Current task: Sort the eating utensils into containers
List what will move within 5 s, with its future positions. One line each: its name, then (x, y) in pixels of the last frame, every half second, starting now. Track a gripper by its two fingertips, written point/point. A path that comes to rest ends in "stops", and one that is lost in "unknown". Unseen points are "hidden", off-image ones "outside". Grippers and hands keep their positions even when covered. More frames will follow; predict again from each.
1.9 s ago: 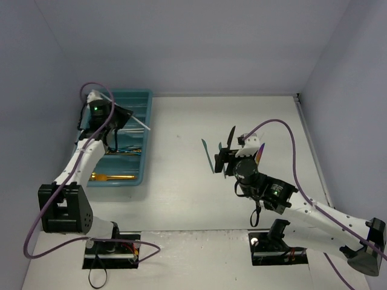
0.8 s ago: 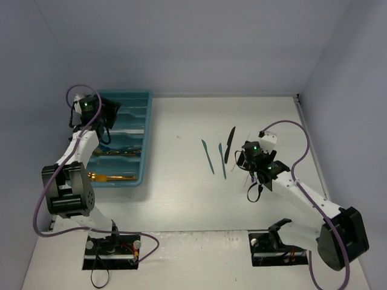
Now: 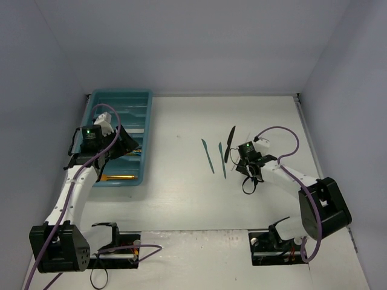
white chopstick: (251, 167) (251, 167) (253, 163) (244, 157) (218, 149) (204, 143) (189, 137) (168, 132) (149, 131) (130, 130) (121, 130)
robot's left gripper: (128, 148)/(138, 144) (130, 148)/(139, 144) (136, 146)/(146, 143) (156, 134)/(167, 133) (192, 144)/(204, 146) (205, 142)/(206, 142) (204, 139)/(204, 139) (133, 114)/(133, 114) (121, 121)/(122, 118) (115, 117)/(118, 106) (132, 131)/(143, 127)
robot's right gripper: (242, 169)/(248, 172) (243, 172)/(247, 174) (248, 173)/(248, 173) (234, 159)/(234, 159) (211, 158)/(211, 158) (205, 157)/(205, 157) (197, 158)/(211, 153) (213, 152)/(234, 151) (226, 153)/(246, 154) (234, 159)/(253, 162) (243, 156)/(255, 161)

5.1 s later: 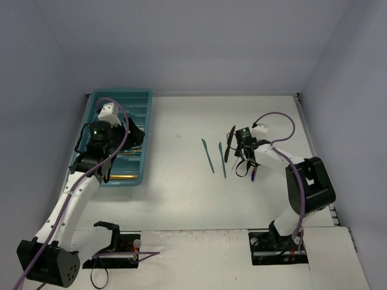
white chopstick: (253, 150) (253, 150) (252, 146) (223, 140) (210, 141) (199, 134) (164, 124) (123, 118) (122, 127) stops
robot's left gripper: (131, 136)/(143, 133) (133, 146)/(146, 145) (142, 146)/(154, 146) (184, 137)/(197, 138) (204, 133)/(214, 133) (213, 132)/(214, 132) (163, 109)/(163, 109) (121, 114)/(121, 113) (115, 115)/(118, 105) (111, 108)/(118, 99) (115, 133)/(128, 128)
robot's right gripper: (243, 155)/(254, 160) (247, 156)/(249, 156) (254, 151)/(254, 151) (230, 144)/(230, 144) (213, 152)/(213, 152) (209, 153)/(211, 152) (210, 152)/(228, 148) (216, 154)/(235, 152) (225, 152)/(243, 152) (235, 151)/(253, 154) (237, 148)/(248, 152)

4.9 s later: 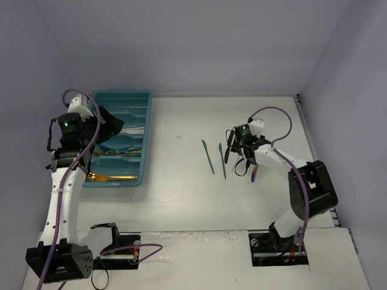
white chopstick: (241, 152) (240, 148) (240, 144) (227, 141) (208, 139) (209, 141) (210, 140) (210, 140) (206, 139) (182, 129) (130, 116)
robot's left gripper: (111, 128)/(124, 122) (126, 156)/(139, 154) (133, 155)/(145, 153) (165, 137)/(176, 137) (193, 131)/(201, 131) (207, 131)/(210, 131) (208, 132)/(211, 131) (206, 132)/(211, 131) (212, 137)/(213, 137) (192, 131)/(192, 131) (127, 112)/(127, 112)
robot's right gripper: (238, 148)/(250, 152) (237, 153)/(241, 154) (242, 152)/(242, 152) (220, 134)/(220, 134) (208, 141)/(208, 141) (208, 143)/(208, 143) (209, 143)/(209, 143) (209, 142)/(209, 142) (210, 142)/(210, 142) (211, 145)/(230, 139) (234, 148)/(255, 148)

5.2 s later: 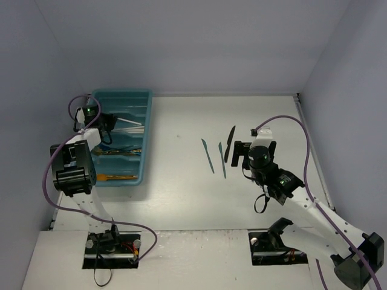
white chopstick: (119, 119) (121, 127) stops
iridescent metal knife: (258, 163) (258, 163) (258, 163) (258, 163) (255, 159) (244, 149) (226, 143) (209, 146) (208, 144) (204, 141) (175, 122)
robot's left gripper: (118, 117)/(118, 117) (116, 119)/(117, 108) (121, 111)/(129, 103) (131, 140)/(143, 137) (134, 146)/(146, 143) (154, 152)/(166, 151) (180, 146)/(191, 146) (198, 136)/(208, 136) (210, 136)/(214, 135) (213, 139)/(213, 139) (169, 110)/(169, 110)
robot's right gripper: (235, 153)/(255, 153) (247, 154)/(267, 160) (254, 164)/(269, 172) (253, 165)/(261, 170) (256, 162)/(257, 163) (245, 159)/(246, 160) (225, 142)/(226, 142) (209, 149)/(210, 149) (207, 148)/(208, 147) (206, 148)/(209, 146) (217, 141)/(234, 137)

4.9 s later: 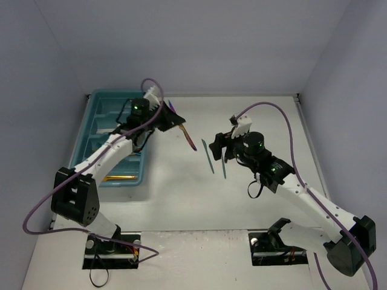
iridescent metal knife: (182, 126) (131, 99) (120, 100) (119, 101) (122, 103) (126, 111) stops
dark metal knife: (230, 144) (230, 144) (230, 144) (230, 144) (230, 144) (230, 144) (230, 144) (230, 144) (231, 145) (236, 147) (241, 149)
robot's left gripper: (185, 119)/(185, 119) (128, 90)/(128, 90) (118, 96)/(119, 89) (114, 95)/(117, 83) (105, 91)/(112, 79) (102, 98)/(111, 88) (93, 99)/(106, 91) (98, 109)/(113, 100) (119, 144)/(136, 139) (126, 153)/(142, 150) (140, 153)/(156, 153)
robot's right gripper: (211, 144)/(226, 139) (231, 147)/(247, 145) (234, 150)/(251, 149) (236, 150)/(253, 151) (237, 152)/(253, 153) (237, 152)/(254, 154) (238, 151)/(253, 153) (230, 144)/(242, 147) (226, 148)/(236, 150) (230, 145)/(233, 146) (239, 151)/(241, 151)

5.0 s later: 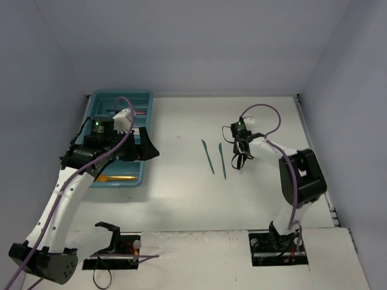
dark metal knife: (241, 149) (227, 136) (218, 137) (213, 138) (210, 139) (209, 138) (204, 134) (183, 123) (130, 96) (125, 98) (126, 111)
robot's left gripper: (144, 153)/(159, 153) (169, 143)/(182, 143) (194, 144)/(203, 144) (199, 137)/(205, 135) (204, 135)/(209, 134) (209, 136)/(212, 136) (211, 134)/(211, 134) (187, 122)/(187, 122) (127, 91)/(127, 91) (120, 94)/(120, 93) (115, 103)/(117, 89)
robot's right gripper: (240, 151)/(241, 151) (225, 139)/(227, 139) (216, 141)/(217, 140) (211, 141)/(212, 141) (208, 143)/(209, 142) (208, 142)/(209, 141) (208, 141)/(209, 140) (211, 136)/(229, 131) (231, 139)/(250, 138) (232, 145)/(251, 144) (232, 145)/(252, 144)

